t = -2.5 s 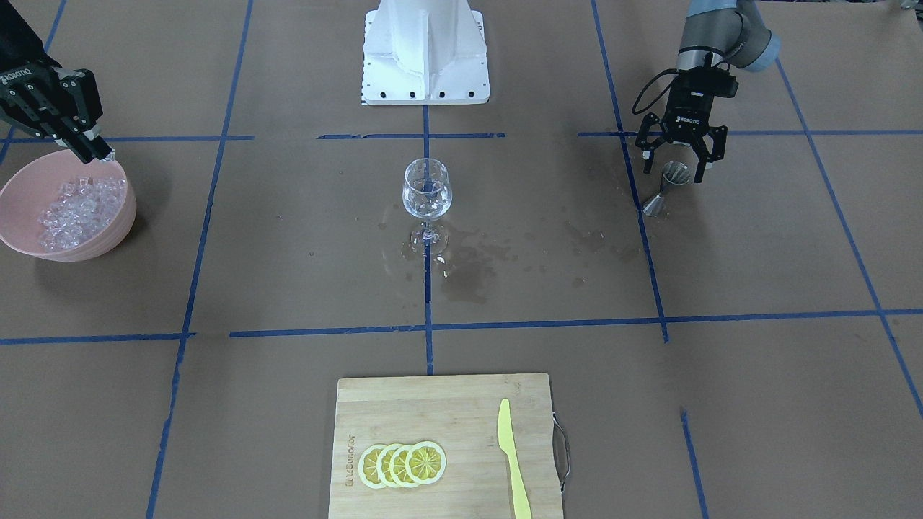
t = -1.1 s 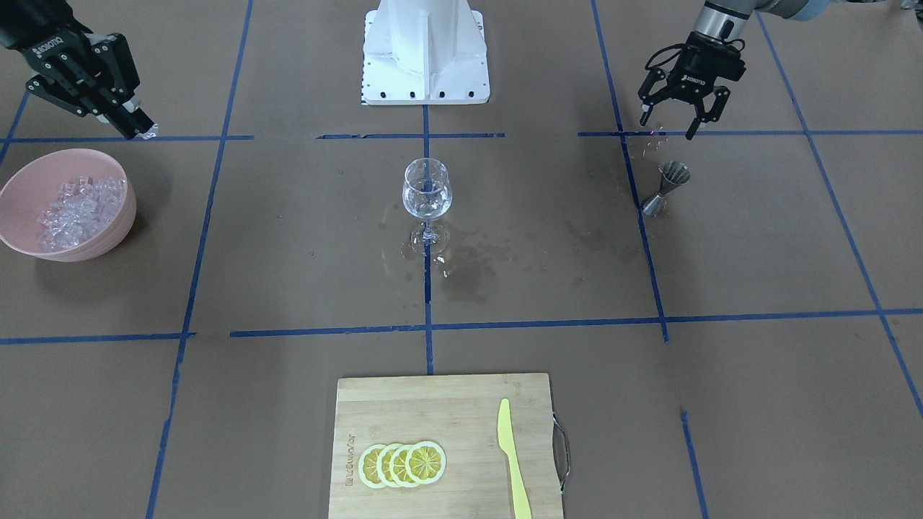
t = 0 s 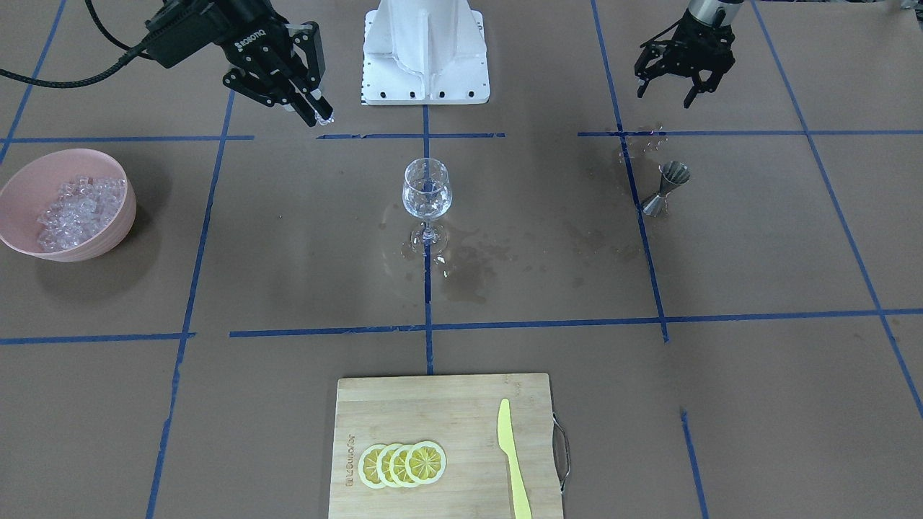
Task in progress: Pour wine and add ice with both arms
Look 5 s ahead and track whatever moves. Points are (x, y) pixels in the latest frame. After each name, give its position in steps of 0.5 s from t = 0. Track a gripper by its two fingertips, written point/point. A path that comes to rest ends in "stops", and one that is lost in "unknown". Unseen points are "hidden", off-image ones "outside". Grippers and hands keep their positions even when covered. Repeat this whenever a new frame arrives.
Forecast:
clear ice cube: (325, 118) (365, 134) (399, 150) (417, 164) (425, 170) (428, 180) (427, 193) stops
robot's left gripper: (683, 107)/(640, 97) (687, 94)/(644, 83) (707, 95)/(661, 83) (719, 91)/(671, 78) (735, 87)/(683, 74) (757, 88)/(701, 75) (804, 97)/(739, 87) (826, 101)/(757, 92) (888, 133)/(811, 123) outside/(879, 144) outside
robot's right gripper: (328, 120)/(316, 126) (369, 131)/(357, 136) (407, 153)/(395, 157) (425, 167)/(413, 171) (437, 174)/(425, 178) (437, 175)/(425, 179) (434, 176)/(419, 180) (446, 167)/(405, 180) (435, 148)/(376, 164) (334, 173)/(267, 181) (210, 194)/(133, 200)

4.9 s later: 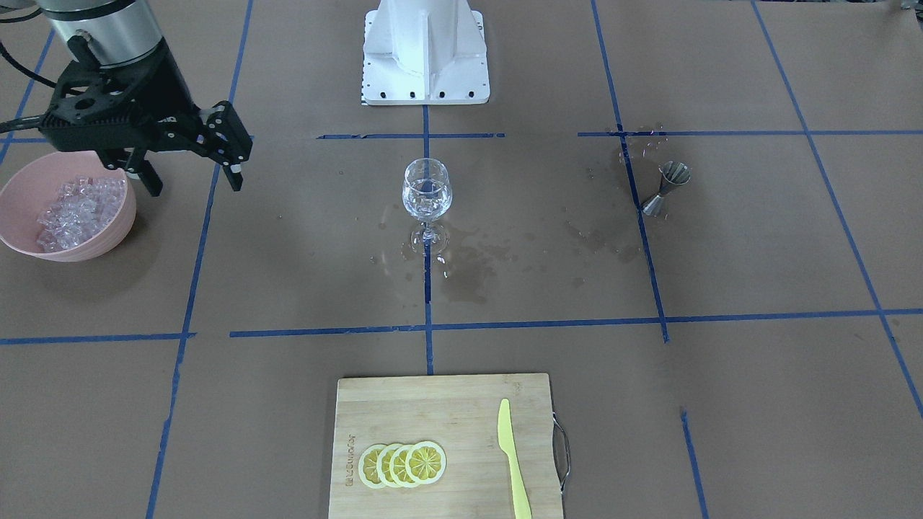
robot's right gripper: (237, 190)/(163, 196) (79, 208)/outside outside outside outside outside outside outside stops

